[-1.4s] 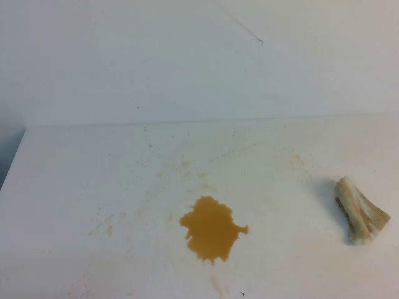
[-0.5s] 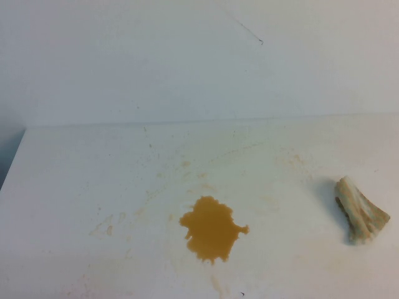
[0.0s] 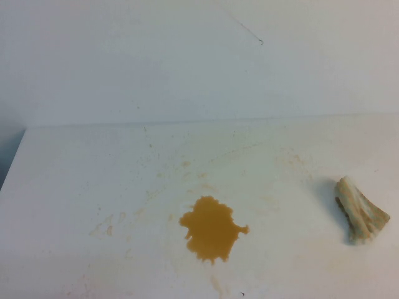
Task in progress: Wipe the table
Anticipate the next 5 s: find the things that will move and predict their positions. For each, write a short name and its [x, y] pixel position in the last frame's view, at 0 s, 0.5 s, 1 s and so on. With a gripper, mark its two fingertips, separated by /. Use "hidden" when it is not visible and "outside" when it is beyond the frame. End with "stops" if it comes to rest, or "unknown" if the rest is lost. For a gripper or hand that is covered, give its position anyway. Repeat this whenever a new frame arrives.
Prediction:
stained beige cloth: [361, 211] [361, 211] [361, 211] [361, 211] [361, 211] [361, 211] [361, 211] [358, 211] [319, 214] [217, 226] [220, 213]
black robot gripper: outside outside outside outside outside outside [327, 162]/[343, 170] [319, 179]/[335, 192] [292, 191]/[305, 205] [206, 211]/[211, 219] [209, 193]/[214, 206]

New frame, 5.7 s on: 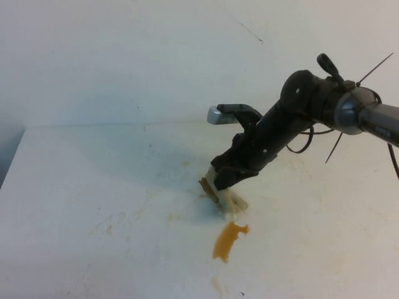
stained beige cloth: [223, 195] [241, 179] [235, 197] [223, 225] [210, 252] [240, 222] [261, 188] [258, 193] [254, 193] stops
black robot gripper: [213, 168]/[219, 187] [228, 164]/[235, 173] [220, 186]/[228, 193] [207, 214]/[215, 221] [194, 241]/[202, 249] [229, 210]/[235, 218] [258, 166]/[264, 173] [283, 132]/[289, 141] [333, 70]/[339, 83] [363, 33]/[368, 48] outside

